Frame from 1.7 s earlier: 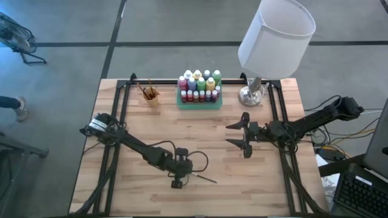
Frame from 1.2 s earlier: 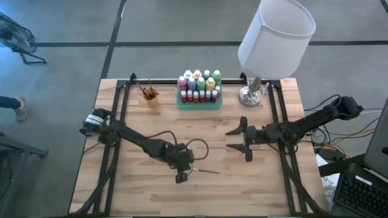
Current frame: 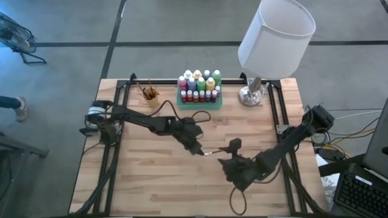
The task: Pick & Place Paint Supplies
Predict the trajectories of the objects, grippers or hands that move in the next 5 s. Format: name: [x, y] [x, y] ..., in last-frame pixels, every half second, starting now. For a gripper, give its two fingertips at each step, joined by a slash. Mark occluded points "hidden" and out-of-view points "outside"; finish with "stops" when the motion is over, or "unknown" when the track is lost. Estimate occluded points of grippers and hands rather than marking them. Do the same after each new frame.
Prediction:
thin paintbrush: [216, 152] [217, 151] [217, 151] [217, 151] [227, 146] [231, 149] [231, 154] [227, 150] [224, 145] stops
robot's left gripper: [203, 154]/[203, 154] [205, 152]/[205, 152] [205, 153]/[205, 153] [205, 153]/[205, 153] [199, 155]/[200, 158] [194, 142]/[196, 147] [205, 148]/[206, 154] [209, 143]/[210, 148] [211, 144]/[211, 150] [212, 140]/[213, 146] [212, 139]/[213, 146]
robot's right gripper: [218, 159]/[219, 148] [219, 155]/[219, 147] [221, 151]/[222, 147] [222, 149]/[222, 149] [226, 148]/[226, 148] [237, 146]/[237, 146] [228, 155]/[228, 155] [225, 152]/[225, 152] [221, 144]/[221, 144] [220, 143]/[220, 143] [222, 147]/[221, 146]

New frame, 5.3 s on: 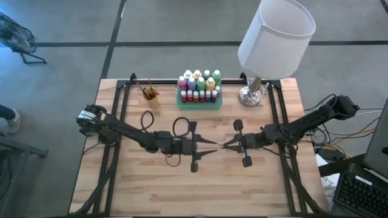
thin paintbrush: [224, 146] [224, 146] [224, 146] [224, 146] [223, 145] [222, 142] [184, 110] [154, 91] [147, 87] [145, 89] [146, 93]
robot's left gripper: [216, 142]/[217, 149] [219, 139]/[219, 146] [222, 139]/[222, 146] [226, 141]/[226, 147] [226, 144]/[226, 144] [224, 140]/[224, 141] [187, 103]/[187, 104] [152, 82]/[153, 82] [145, 79]/[145, 79] [144, 81]/[144, 81] [148, 86]/[148, 86]
robot's right gripper: [221, 147]/[221, 146] [222, 147]/[221, 146] [222, 146]/[221, 146] [222, 147]/[221, 146] [222, 147]/[221, 146] [221, 146]/[220, 140] [220, 147]/[220, 134] [219, 145]/[219, 130] stops

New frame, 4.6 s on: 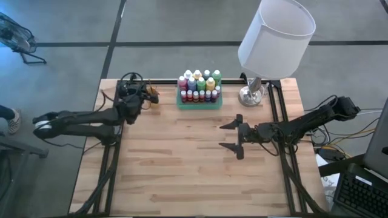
thin paintbrush: [144, 90] [146, 94] [148, 97] stops
robot's left gripper: [144, 82]/[145, 82] [148, 86]/[149, 86] [149, 86]/[153, 87] [170, 87]/[174, 92] [175, 133]/[175, 134] [161, 139]/[161, 140] [155, 136]/[155, 136] stops
robot's right gripper: [219, 143]/[219, 128] [219, 143]/[219, 128] [219, 143]/[219, 128] [218, 143]/[219, 128] [219, 146]/[218, 136] [227, 143]/[227, 143] [240, 137]/[240, 137] [238, 129]/[238, 129] stops

